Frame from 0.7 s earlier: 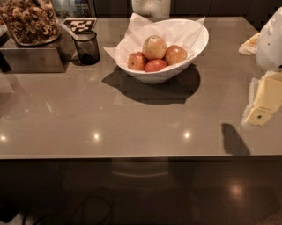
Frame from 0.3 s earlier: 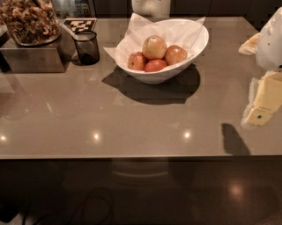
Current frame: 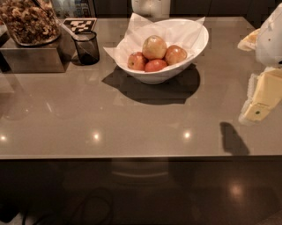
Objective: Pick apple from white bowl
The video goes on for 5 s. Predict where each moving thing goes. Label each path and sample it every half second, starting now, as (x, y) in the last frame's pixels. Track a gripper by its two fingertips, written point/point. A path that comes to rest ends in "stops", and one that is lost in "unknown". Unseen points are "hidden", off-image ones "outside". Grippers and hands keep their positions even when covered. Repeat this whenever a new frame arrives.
robot gripper: (245, 121)/(240, 46) (219, 91)/(219, 24) (208, 78)/(214, 15) (199, 71)/(212, 13) (180, 56)/(200, 7) (178, 52)/(194, 13) (174, 45)/(183, 22) (167, 42)/(172, 27) (159, 49)/(166, 24) (153, 54)/(161, 23) (150, 55)/(158, 27)

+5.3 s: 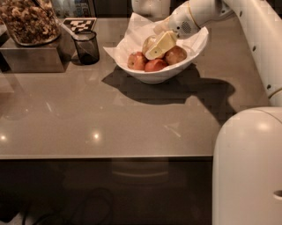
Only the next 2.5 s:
yellow-red apple: (155, 47) (155, 47) (155, 47) (154, 47) (162, 41) (170, 35)
orange-red apple: (176, 55) (176, 55) (176, 55) (175, 56) (172, 57) (169, 58)
robot gripper: (149, 56)/(156, 30) (146, 58)/(152, 35) (145, 58)/(148, 41) (145, 57)/(148, 42) (152, 50)/(156, 34) (160, 43)/(165, 26)

